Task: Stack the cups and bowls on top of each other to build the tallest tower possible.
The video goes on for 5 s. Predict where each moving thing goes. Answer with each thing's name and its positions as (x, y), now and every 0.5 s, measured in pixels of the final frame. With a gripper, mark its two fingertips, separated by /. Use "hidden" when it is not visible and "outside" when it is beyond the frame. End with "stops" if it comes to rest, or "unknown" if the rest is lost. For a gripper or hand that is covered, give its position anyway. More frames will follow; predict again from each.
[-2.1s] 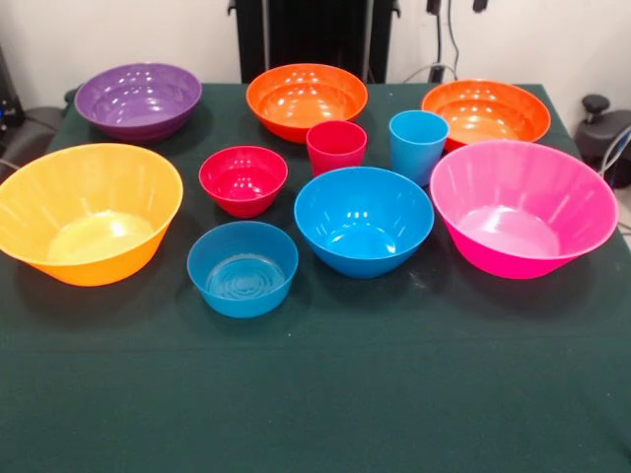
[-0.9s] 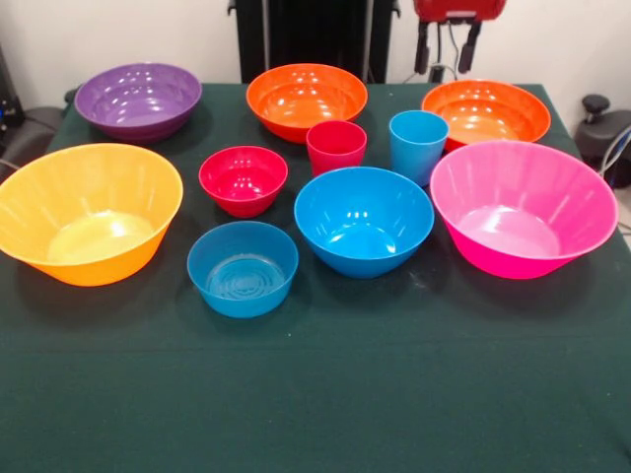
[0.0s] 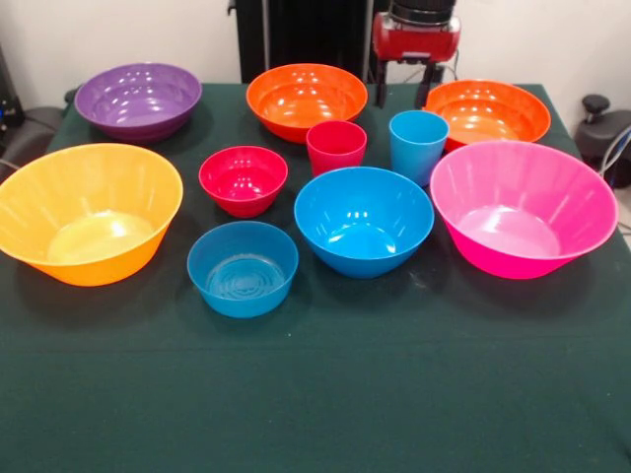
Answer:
gripper: (419, 106)/(389, 106) (403, 113)/(375, 112) (396, 118)/(368, 117) (396, 118)/(368, 117) (396, 111)/(367, 109) (404, 97)/(373, 97) (401, 89)/(369, 89) (378, 89)/(345, 88) (356, 102)/(321, 99) (321, 118)/(285, 115) (288, 141)/(252, 138)

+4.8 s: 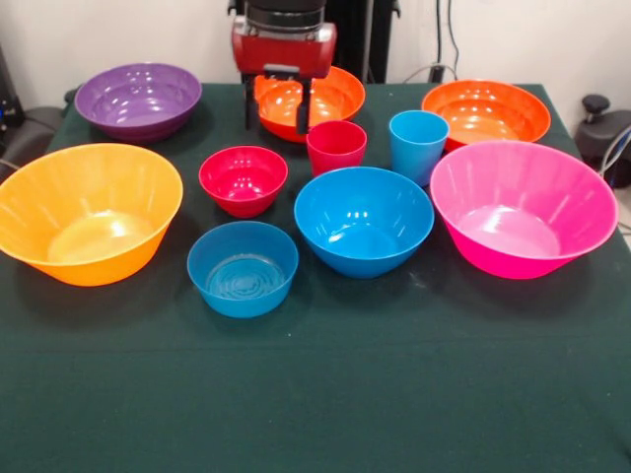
small red bowl: (244, 180) (244, 180) (244, 180) (244, 180) (244, 180) (247, 174) (248, 167) (248, 164) (251, 163) (254, 164) (256, 164)
red cup: (336, 153) (336, 153) (336, 153) (337, 153) (339, 150) (336, 145) (333, 142) (334, 141) (337, 141) stops
gripper: (301, 130)/(265, 127) (280, 154)/(245, 152) (295, 168)/(262, 168) (310, 171)/(278, 172) (302, 172)/(271, 173) (297, 176)/(267, 177) (289, 183)/(259, 183) (289, 183)/(259, 183) (293, 184)/(263, 184) stops

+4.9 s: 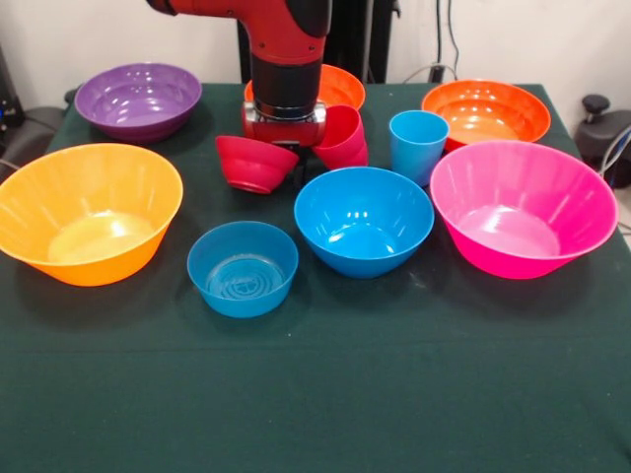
small red bowl: (255, 164) (260, 166) (266, 170) (271, 176) (263, 185) (258, 186) (252, 186) (243, 187) (250, 188) (268, 180) (281, 161)
gripper: (297, 185)/(267, 185) (299, 186)/(269, 186) (309, 189)/(279, 189) (315, 190)/(285, 190) (311, 188)/(280, 188) (305, 188)/(273, 187) (303, 189)/(278, 189) (287, 189)/(286, 189) (289, 187)/(289, 187) (317, 178)/(317, 178) (325, 157)/(325, 157)

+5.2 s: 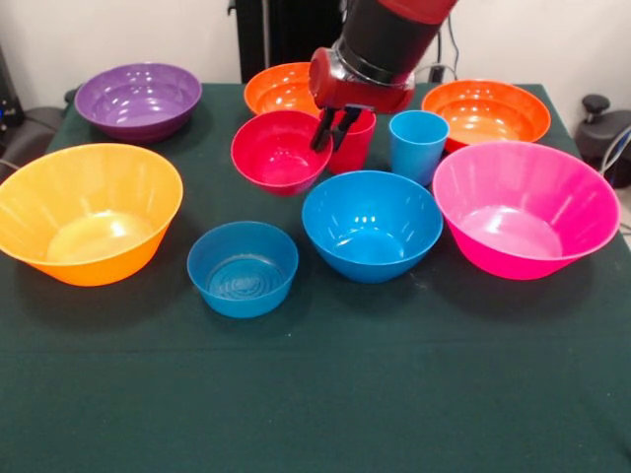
small red bowl: (282, 153) (289, 159) (314, 201) (323, 277) (304, 365) (302, 387) (309, 389) (309, 376) (311, 361) (319, 348) (319, 348)
gripper: (327, 151)/(327, 151) (335, 156)/(335, 156) (367, 195)/(367, 195) (380, 271)/(380, 271) (358, 364)/(358, 364) (353, 385)/(353, 385) (362, 390)/(362, 390) (358, 377)/(358, 377) (364, 359)/(364, 359) (370, 355)/(370, 355) (369, 354)/(369, 354)

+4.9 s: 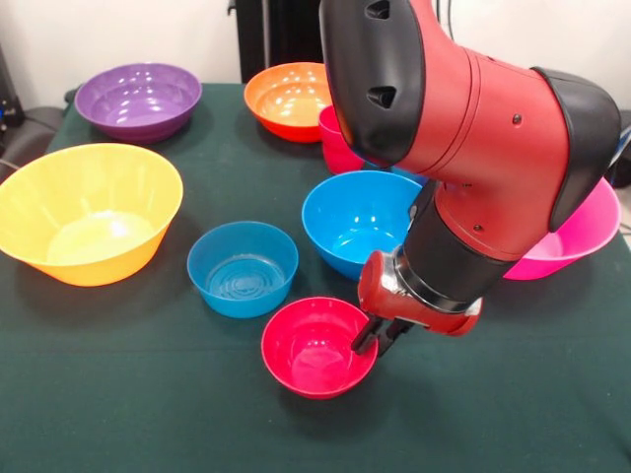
glossy blue bowl: (373, 226) (373, 226) (373, 226) (373, 226) (373, 226) (373, 226) (373, 226) (373, 226) (373, 225) (372, 224) (371, 213)
gripper: (369, 354)/(369, 354) (369, 354)/(369, 354) (385, 359)/(349, 349) (384, 359)/(348, 350) (394, 360)/(358, 350) (402, 350)/(364, 340) (391, 321)/(352, 309) (381, 296)/(341, 282) (351, 286)/(313, 272) (317, 253)/(281, 239) (304, 237)/(270, 225)

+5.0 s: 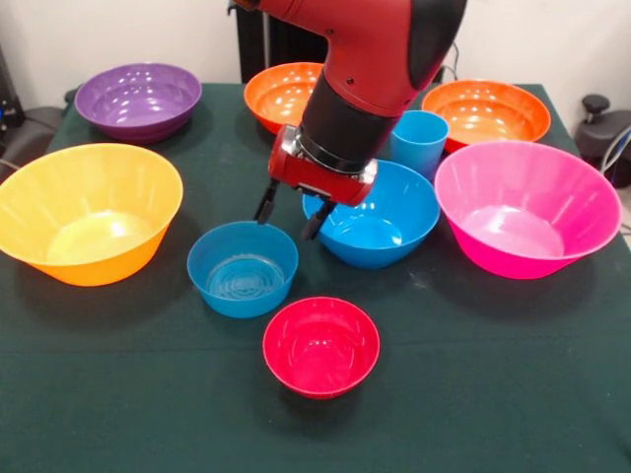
small translucent blue bowl: (243, 268) (243, 268) (243, 268) (243, 268) (243, 268) (243, 268) (236, 270) (238, 269) (242, 253) (243, 242) (238, 266)
glossy blue bowl: (371, 213) (379, 203) stops
gripper: (304, 237)/(269, 225) (307, 240)/(273, 229) (314, 245)/(280, 235) (315, 267)/(282, 257) (311, 287)/(276, 277) (297, 289)/(262, 279) (285, 288)/(285, 288) (287, 288)/(287, 288) (292, 274)/(292, 274) (293, 263)/(293, 263) (292, 286)/(292, 286)

